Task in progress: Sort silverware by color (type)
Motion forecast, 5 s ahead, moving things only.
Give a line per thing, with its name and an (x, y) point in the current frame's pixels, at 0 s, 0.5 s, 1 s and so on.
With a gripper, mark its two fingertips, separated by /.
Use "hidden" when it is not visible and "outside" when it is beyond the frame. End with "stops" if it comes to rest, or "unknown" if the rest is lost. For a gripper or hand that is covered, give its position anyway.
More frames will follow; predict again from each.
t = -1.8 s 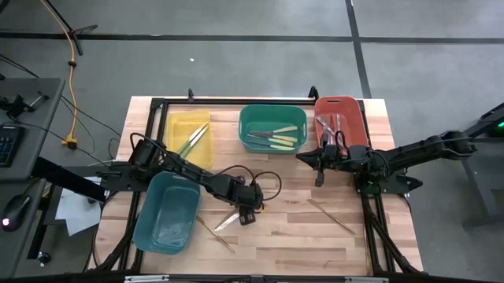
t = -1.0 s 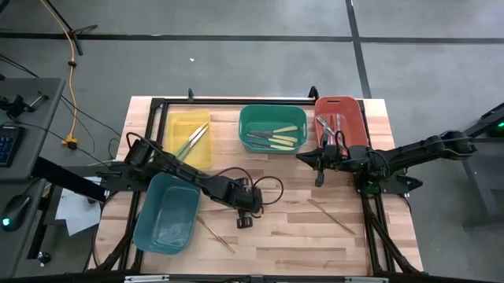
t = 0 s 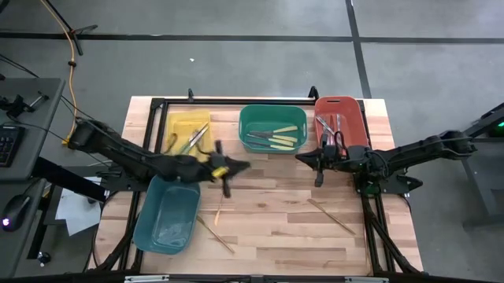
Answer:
green-handled knife: (247, 168) (234, 162) (220, 156) (220, 156) (220, 155) (219, 149) (206, 124) (180, 98) (186, 110) (193, 122) (191, 120)
robot's left gripper: (251, 164)/(251, 165) (219, 148)/(219, 148) (220, 151)/(220, 151) (220, 151)/(220, 151) (220, 152)/(220, 152) (219, 148)/(219, 148) (209, 124)/(209, 124) (179, 97)/(179, 97) (197, 115)/(197, 115) stops
robot's right gripper: (296, 156)/(296, 156) (288, 155)/(288, 155) (269, 155)/(269, 155) (269, 157)/(269, 157) (269, 158)/(269, 158) (269, 159)/(269, 159) (269, 158)/(269, 158) (269, 158)/(269, 158) (269, 155)/(269, 155) stops

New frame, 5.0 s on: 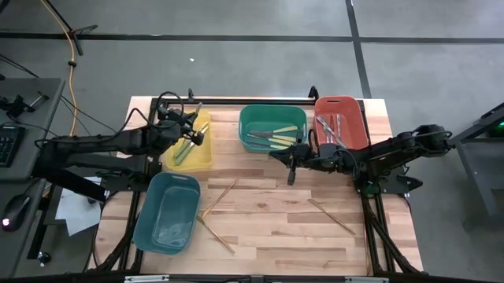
green-handled knife: (191, 120) (187, 115) (184, 111) (184, 112) (184, 114) (185, 121) (186, 129) (187, 136) stops
robot's left gripper: (195, 113)/(195, 113) (192, 97)/(192, 97) (191, 91)/(191, 91) (191, 96)/(191, 96) (188, 97)/(188, 97) (195, 104)/(195, 104) (189, 113)/(189, 113) (192, 125)/(192, 125) stops
robot's right gripper: (270, 153)/(270, 153) (270, 154)/(270, 154) (277, 157)/(277, 157) (284, 151)/(284, 151) stops

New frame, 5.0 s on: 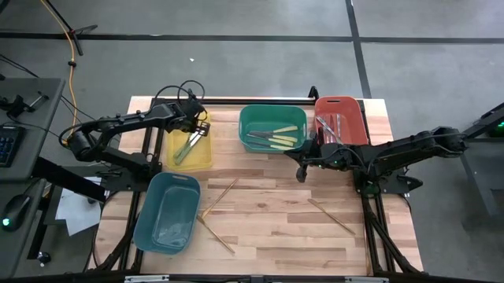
green-handled knife: (187, 136) (187, 135) (187, 134) (189, 138) (191, 143) stops
robot's left gripper: (193, 126)/(193, 126) (193, 126)/(193, 126) (190, 123)/(190, 123) (193, 127)/(193, 127) (196, 130)/(197, 130) (194, 131)/(197, 132) (193, 127)/(199, 130) (195, 111)/(202, 114) (207, 114)/(211, 119) (213, 147)/(213, 156) (215, 153)/(214, 163)

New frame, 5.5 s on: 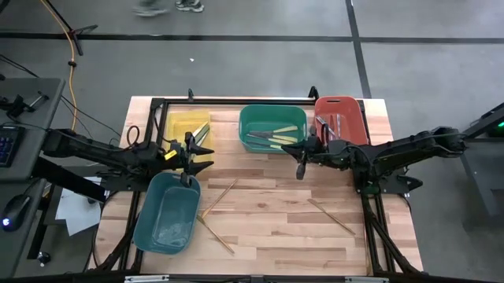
robot's right gripper: (282, 147)/(282, 147) (281, 145)/(282, 144) (279, 153)/(283, 143) (290, 168)/(294, 156) (313, 196)/(319, 185) (333, 216)/(341, 207) (329, 219)/(337, 210) (328, 221)/(336, 212) (327, 220)/(334, 211) (328, 221)/(336, 212) (328, 224)/(335, 216)

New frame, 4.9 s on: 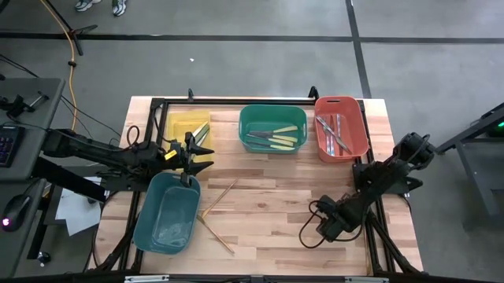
wooden knife: (331, 216) (331, 216) (331, 216) (331, 216) (313, 214) (277, 200) (273, 203) (268, 205) stops
robot's right gripper: (328, 224)/(335, 215) (330, 220)/(330, 220) (330, 220)/(330, 220) (330, 221)/(330, 221) (313, 216)/(313, 216) (277, 189)/(277, 189) (272, 186)/(272, 186) (267, 197)/(267, 197) (265, 211)/(267, 201) (265, 214)/(268, 205) (268, 210)/(270, 206)

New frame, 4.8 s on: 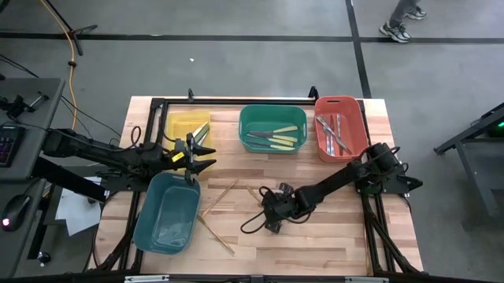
wooden knife: (266, 205) (265, 205) (264, 206) (264, 206) (264, 206) (262, 206) (262, 206) (262, 206) (268, 204) (273, 203) (277, 201)
robot's right gripper: (267, 212)/(270, 206) (268, 210)/(269, 208) (269, 210)/(269, 208) (269, 210)/(269, 208) (267, 211)/(268, 209) (263, 211)/(265, 208) (264, 214)/(267, 206) (267, 214)/(269, 206) (271, 211)/(271, 210) (281, 207)/(281, 207) (282, 208)/(282, 208)

